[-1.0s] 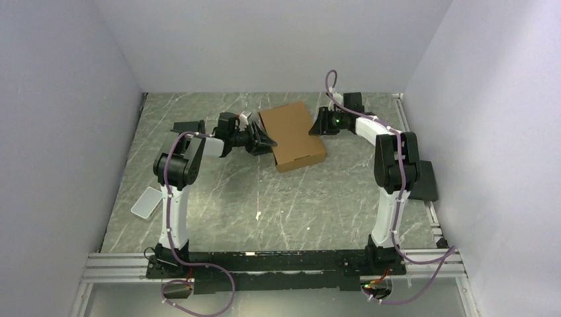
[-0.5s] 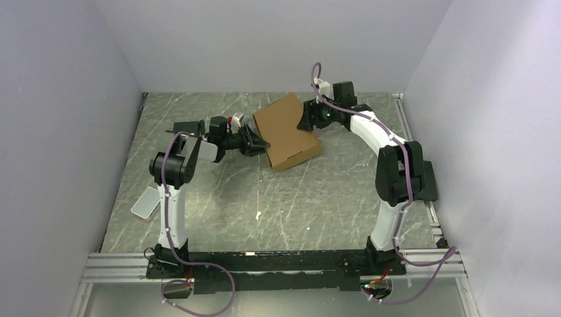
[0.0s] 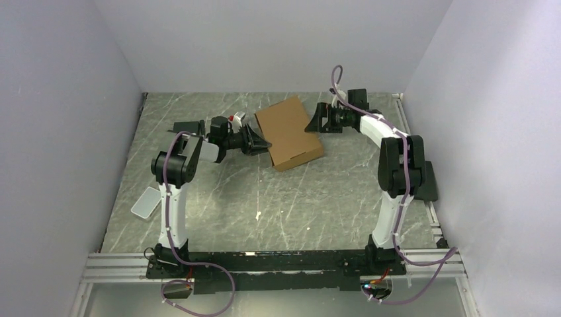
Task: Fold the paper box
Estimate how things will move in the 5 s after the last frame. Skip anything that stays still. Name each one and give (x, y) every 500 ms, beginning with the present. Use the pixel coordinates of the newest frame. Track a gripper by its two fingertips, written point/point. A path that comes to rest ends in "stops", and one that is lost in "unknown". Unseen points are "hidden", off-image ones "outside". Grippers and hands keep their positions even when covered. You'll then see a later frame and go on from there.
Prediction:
brown cardboard box: (289, 133) (290, 134) (289, 130) (292, 130) (287, 133) (280, 140) (273, 149) (263, 162) (262, 163) (261, 167) (262, 174)
robot's left gripper: (269, 148)/(271, 146) (270, 148)/(271, 146) (267, 151)/(272, 143) (255, 147)/(262, 138) (227, 143)/(238, 133) (220, 149)/(229, 137) (218, 150)/(227, 137) (214, 151)/(225, 138) (210, 153)/(221, 141) (208, 154)/(220, 141) (210, 157)/(221, 145)
robot's right gripper: (306, 130)/(320, 131) (302, 138)/(311, 144) (302, 134)/(311, 136) (299, 132)/(311, 126) (291, 145)/(301, 131) (288, 155)/(298, 137) (281, 175)/(289, 151) (280, 191)/(284, 165) (288, 181)/(294, 157) (289, 186)/(293, 160) (287, 195)/(289, 169)

